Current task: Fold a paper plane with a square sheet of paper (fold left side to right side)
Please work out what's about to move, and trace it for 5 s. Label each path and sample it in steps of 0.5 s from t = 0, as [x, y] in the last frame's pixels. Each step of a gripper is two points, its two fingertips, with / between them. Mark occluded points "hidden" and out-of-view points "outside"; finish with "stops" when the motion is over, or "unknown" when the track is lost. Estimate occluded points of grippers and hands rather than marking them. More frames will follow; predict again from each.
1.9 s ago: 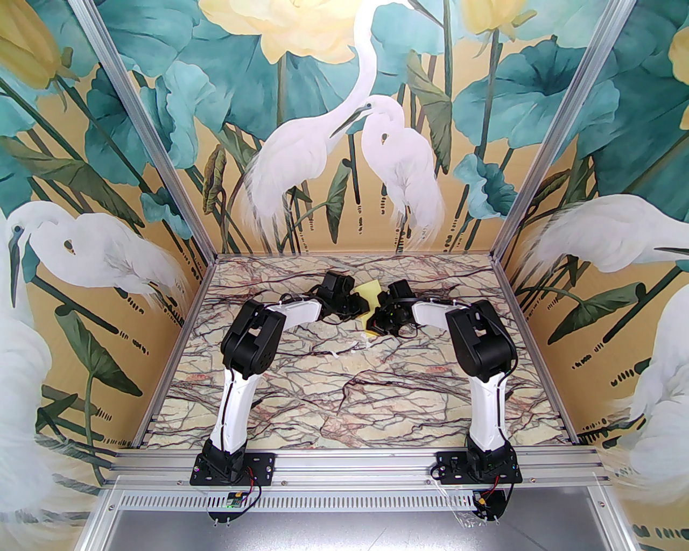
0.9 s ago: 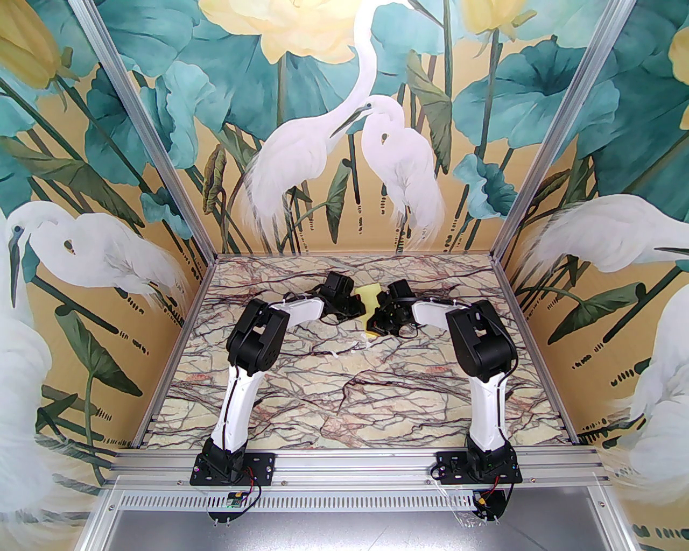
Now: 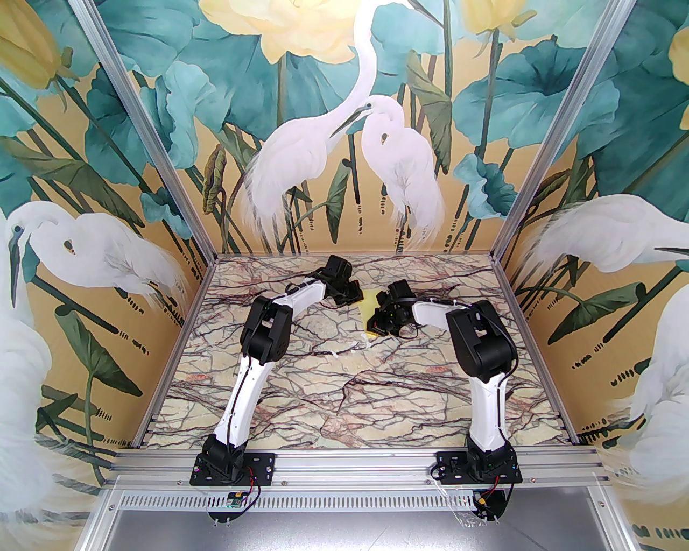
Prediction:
left gripper: [363, 295]/[361, 299] [359, 292]/[357, 296] [354, 289]/[352, 294] [359, 295]/[357, 299] [362, 299]/[360, 303] [362, 300]/[360, 305] [362, 302]/[360, 306] [363, 305]/[360, 309] [364, 308]/[362, 313] [366, 311]/[364, 315] [368, 314]/[366, 318]
right gripper: [368, 325]/[370, 330] [368, 325]/[370, 330] [368, 326]/[370, 331] [381, 318]/[382, 322] [386, 313]/[387, 318] [382, 314]/[383, 318] stops

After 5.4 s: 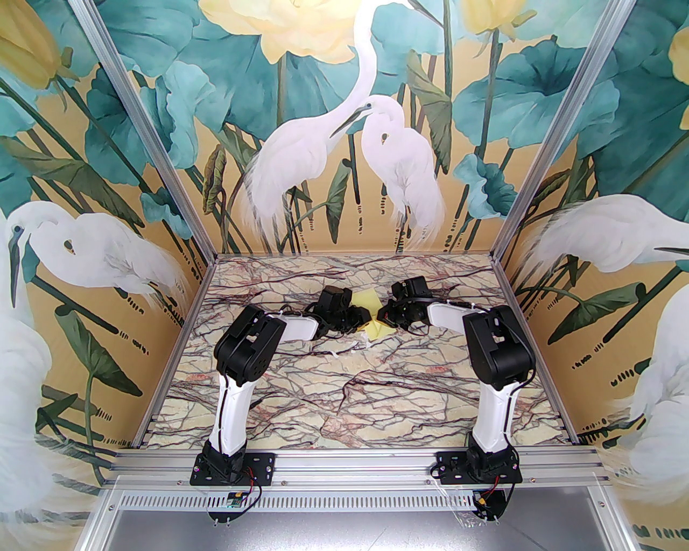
yellow sheet of paper: [372, 314] [372, 314] [372, 314] [372, 314] [372, 314] [372, 314] [372, 314] [372, 313] [373, 323] [373, 337] [373, 349]
left gripper: [370, 316]/[368, 321] [371, 314]/[369, 319] [373, 313]/[371, 318] [373, 314]/[371, 319] [372, 316]/[370, 321] [372, 316]/[369, 321] [371, 312]/[368, 316] [367, 300]/[365, 305] [367, 311]/[365, 317] [368, 329]/[365, 334] [367, 343]/[365, 349]
right gripper: [378, 315]/[379, 320] [378, 315]/[379, 320] [379, 315]/[380, 320] [379, 315]/[380, 320] [379, 315]/[380, 320] [381, 315]/[382, 320] [386, 317]/[387, 321] [386, 316]/[387, 320] [386, 319]/[387, 324] [388, 324]/[389, 329] [388, 331]/[389, 335]

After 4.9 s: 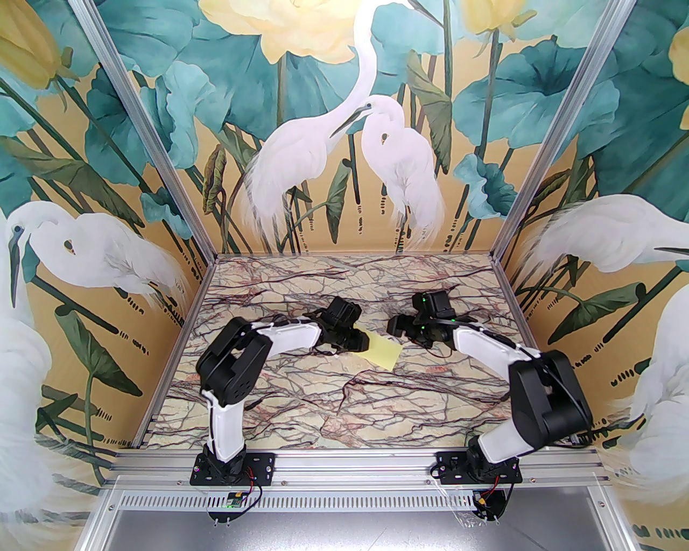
left gripper: [368, 343]/[366, 349] [364, 344]/[362, 350] [360, 345]/[358, 351] [355, 347]/[354, 352] [355, 348]/[354, 353] [355, 350]/[354, 354] [356, 350]/[355, 354] [357, 350]/[356, 354] [358, 350]/[357, 354] [352, 338]/[351, 342] [356, 334]/[354, 338]
right gripper: [389, 328]/[390, 333] [384, 340]/[385, 345] [379, 353]/[380, 358] [375, 365]/[376, 370] stops

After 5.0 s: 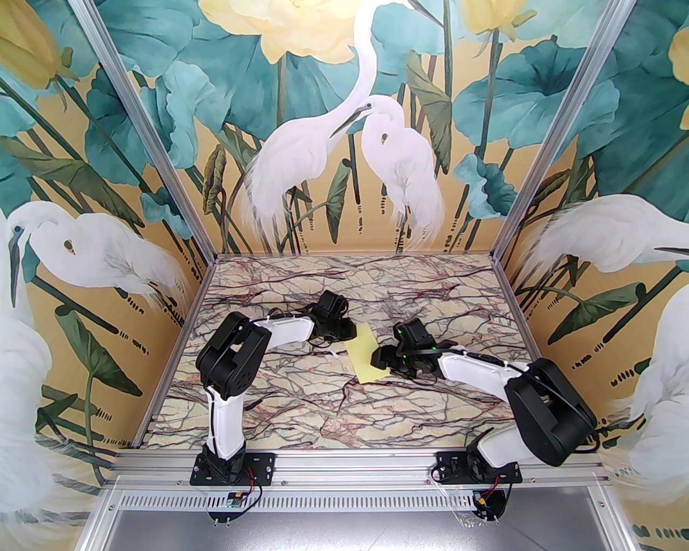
left gripper: [356, 334]/[354, 338] [357, 334]/[355, 338] [355, 334]/[354, 339] [359, 346]/[357, 351] [363, 354]/[362, 359] [366, 356]/[365, 361] stops

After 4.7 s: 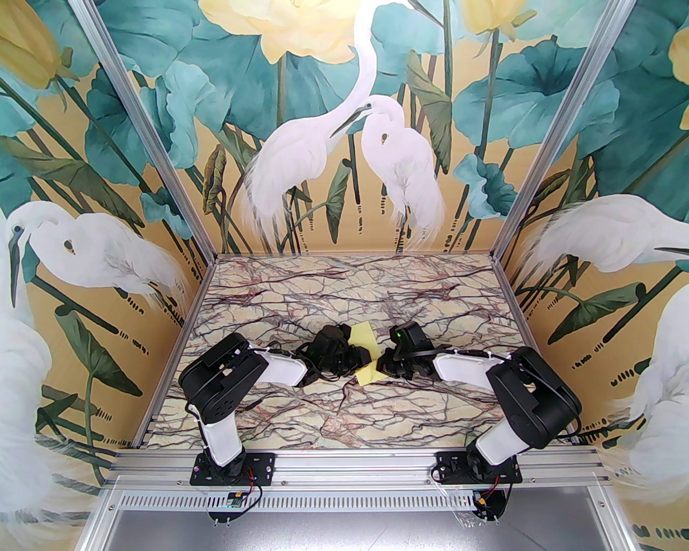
left gripper: [370, 357]/[368, 363] [370, 360]/[368, 365] [368, 361]/[366, 366] [362, 359]/[360, 364] [358, 358]/[356, 363] stops
right gripper: [377, 366]/[378, 371] [377, 366]/[378, 371] [377, 363]/[378, 368] [378, 366]/[379, 372] [377, 367]/[378, 372] [376, 367]/[377, 372] [376, 367]/[377, 372] [373, 368]/[374, 373] [370, 368]/[371, 373] [364, 369]/[366, 375] [361, 371]/[363, 377]

